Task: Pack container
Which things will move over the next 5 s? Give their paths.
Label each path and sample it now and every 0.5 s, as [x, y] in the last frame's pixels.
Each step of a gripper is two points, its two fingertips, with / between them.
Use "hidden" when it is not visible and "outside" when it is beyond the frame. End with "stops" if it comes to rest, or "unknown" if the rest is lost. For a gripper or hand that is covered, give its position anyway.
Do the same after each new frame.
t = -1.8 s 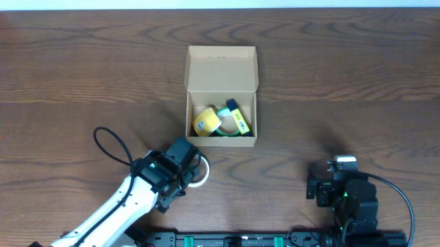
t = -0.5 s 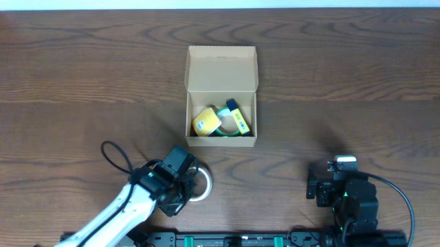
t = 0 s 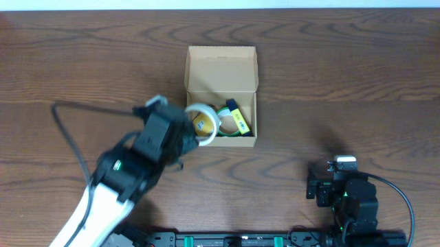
white tape roll: [199, 124] [210, 115] [210, 123] [203, 124] stops
cardboard box with hinged lid: [221, 97] [221, 97] [219, 98] [216, 99] [216, 99] [216, 99] [216, 99] [216, 98] [217, 97] [217, 98] [214, 111]
robot's left gripper: [187, 129]/[188, 129] [198, 120]/[199, 120] [183, 122]/[214, 115] [193, 97]/[226, 91] [130, 58]/[166, 44] [139, 60]/[140, 60] [168, 75]/[168, 74] [183, 73]/[183, 73] [193, 72]/[193, 72] [195, 79]/[196, 79] [190, 81]/[191, 81]
robot's right gripper: [310, 171]/[346, 169] [310, 171]/[346, 169] [310, 171]/[346, 169] [309, 164]/[345, 162] [305, 109]/[342, 108] [300, 80]/[300, 80] [269, 84]/[269, 84] [257, 80]/[257, 80] [249, 65]/[249, 65] [243, 62]/[243, 62] [234, 67]/[234, 67]

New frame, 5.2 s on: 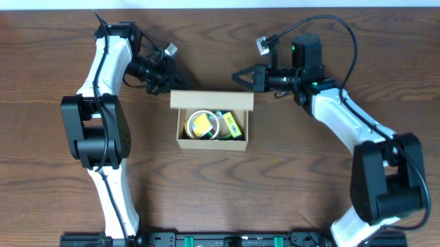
robot's left gripper: [189, 89]/[189, 89] [166, 84]/[167, 84] [147, 70]/[151, 69] [126, 80]/[161, 78] [123, 148]/[159, 149] [121, 154]/[155, 148] [113, 145]/[151, 147] [116, 166]/[151, 167] [114, 174]/[149, 174] stops
robot's right gripper: [233, 77]/[233, 77] [215, 126]/[215, 126] [217, 135]/[217, 135] [230, 131]/[260, 107] [308, 169]/[349, 152] [309, 168]/[351, 152] [310, 171]/[351, 156] [310, 182]/[350, 168] [310, 182]/[350, 168] [310, 182]/[350, 168] [312, 162]/[352, 156]

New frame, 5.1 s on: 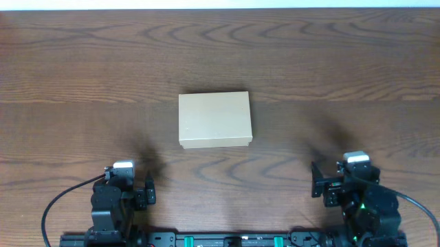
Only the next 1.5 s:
robot's right gripper: [313, 163]/[352, 158] [304, 166]/[339, 163] stops

